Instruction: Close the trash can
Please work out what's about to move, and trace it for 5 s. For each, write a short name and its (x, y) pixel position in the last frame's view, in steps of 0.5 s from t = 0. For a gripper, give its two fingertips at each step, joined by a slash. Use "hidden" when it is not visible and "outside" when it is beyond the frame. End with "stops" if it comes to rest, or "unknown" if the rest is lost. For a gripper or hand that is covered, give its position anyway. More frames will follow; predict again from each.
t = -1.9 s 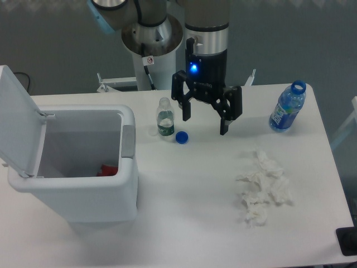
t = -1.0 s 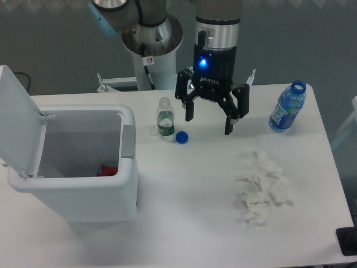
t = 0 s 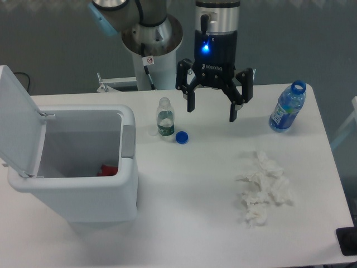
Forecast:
gripper: (231, 118)/(192, 110) (221, 102)/(182, 96) (177, 71)/(136, 66) (116, 60)/(74, 51) (63, 46)/(20, 28) (25, 44)/outside outside outside outside outside outside

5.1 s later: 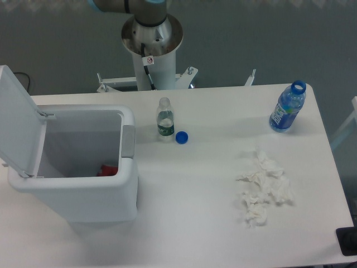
white trash can lid: (16, 123) (25, 123) (35, 125) (49, 130) (57, 134) (62, 137) (64, 138) (62, 137) (67, 140) (69, 142) (70, 143)
gripper: outside outside (12, 110)/outside (47, 113)/(7, 97) (73, 116)/(32, 106) (91, 123)/(50, 115) (101, 125)/(61, 119) (112, 124)/(72, 119) (128, 127)/(88, 125) (134, 132)/(94, 130) (139, 137)/(99, 135)

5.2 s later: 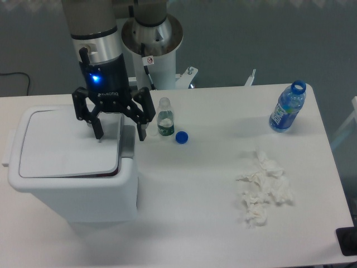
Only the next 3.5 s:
gripper: (142, 138)/(102, 136) (147, 140)/(107, 139) (147, 142)/(108, 141) (149, 146)/(109, 145) (149, 147)/(109, 146) (151, 146)/(111, 145) (169, 143)/(129, 142) (220, 137)/(180, 136)

